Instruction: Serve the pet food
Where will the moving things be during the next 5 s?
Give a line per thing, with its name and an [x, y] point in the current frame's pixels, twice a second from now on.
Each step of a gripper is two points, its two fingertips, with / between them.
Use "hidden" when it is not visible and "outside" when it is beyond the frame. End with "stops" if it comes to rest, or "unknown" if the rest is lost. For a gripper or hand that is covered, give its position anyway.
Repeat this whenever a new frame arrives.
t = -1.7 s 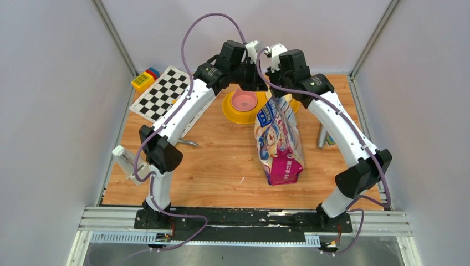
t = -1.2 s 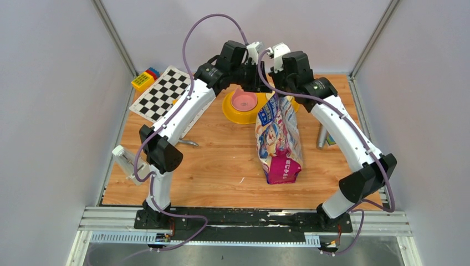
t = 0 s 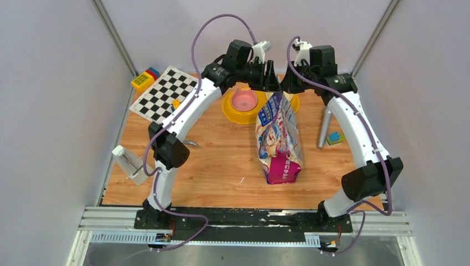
robot's left gripper: [274, 90]/[282, 91] [262, 79]/[271, 79] [265, 78]/[275, 77] [268, 83]/[275, 82] [271, 84]/[274, 84] [272, 84]/[272, 84] [269, 84]/[269, 84] [269, 84]/[269, 84] [268, 82]/[268, 82] [260, 84]/[262, 84] [266, 82]/[279, 81]

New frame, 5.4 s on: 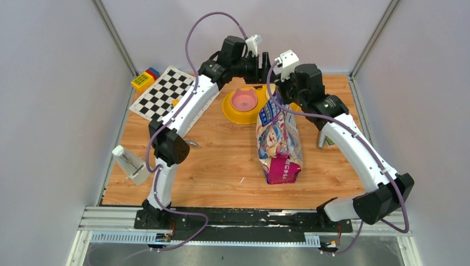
robot's left gripper: [267, 82]/[279, 81] [271, 82]/[277, 82] [268, 84]/[276, 83] [273, 84]/[273, 84] [273, 84]/[273, 84] [272, 84]/[272, 84] [272, 85]/[272, 85] [272, 85]/[272, 85] [270, 86]/[270, 86] [269, 84]/[269, 84] [263, 83]/[263, 83]
robot's right gripper: [279, 89]/[280, 89] [281, 89]/[281, 89] [282, 90]/[283, 90] [279, 84]/[285, 82] [270, 91]/[278, 89] [276, 87]/[282, 86] [273, 88]/[280, 87] [270, 89]/[277, 88] [271, 89]/[271, 89] [277, 86]/[277, 85] [286, 82]/[286, 82]

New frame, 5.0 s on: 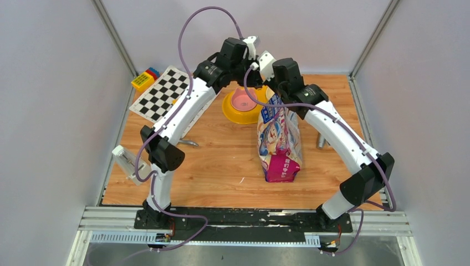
robot's left gripper: [263, 83]/[263, 83] [267, 79]/[279, 79] [271, 88]/[282, 87] [266, 84]/[277, 83] [263, 82]/[272, 81] [264, 83]/[272, 82] [268, 86]/[276, 85] [272, 85]/[274, 85] [272, 85]/[272, 85] [266, 90]/[266, 90] [264, 90]/[275, 89]
robot's right gripper: [285, 82]/[286, 82] [284, 84]/[284, 83] [281, 85]/[282, 85] [275, 93]/[275, 93] [271, 100]/[272, 99] [278, 93]/[279, 92] [277, 93]/[278, 93] [278, 93]/[278, 93] [278, 92]/[279, 92] [280, 91]/[281, 91] [276, 92]/[277, 92]

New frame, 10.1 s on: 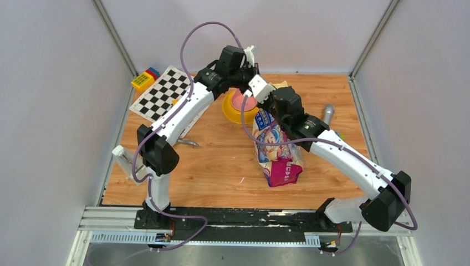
robot's left gripper: [267, 93]/[267, 93] [266, 93]/[266, 93] [264, 93]/[264, 93] [263, 92]/[263, 92] [264, 92]/[264, 92] [258, 95]/[258, 95] stops
robot's right gripper: [273, 92]/[274, 92] [273, 93]/[273, 93] [273, 94]/[273, 93] [271, 92]/[271, 92] [271, 93]/[271, 93] [274, 98]/[278, 94] [261, 103]/[275, 92] [262, 105]/[277, 95] [258, 104]/[273, 94] [259, 101]/[274, 92] [261, 101]/[276, 92]

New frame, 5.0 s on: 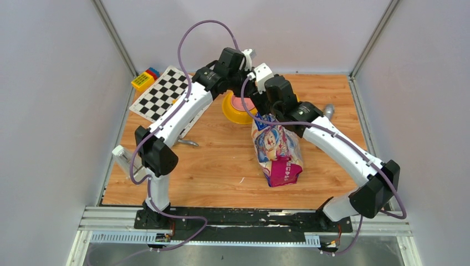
robot's left gripper: [260, 97]/[260, 97] [259, 97]/[259, 97] [262, 94]/[262, 94] [261, 95]/[261, 95] [263, 82]/[273, 80] [273, 83]/[281, 80] [278, 89]/[286, 87] [276, 88]/[283, 86] [278, 87]/[281, 86] [279, 87]/[279, 87] [271, 89]/[271, 89]
robot's right gripper: [261, 101]/[276, 93] [262, 102]/[265, 100] [269, 96]/[270, 95] [277, 89]/[277, 89] [284, 90]/[284, 89] [280, 91]/[280, 91] [281, 91]/[282, 90] [282, 91]/[282, 90] [282, 91]/[282, 91] [283, 91]/[283, 91] [288, 89]/[289, 88]

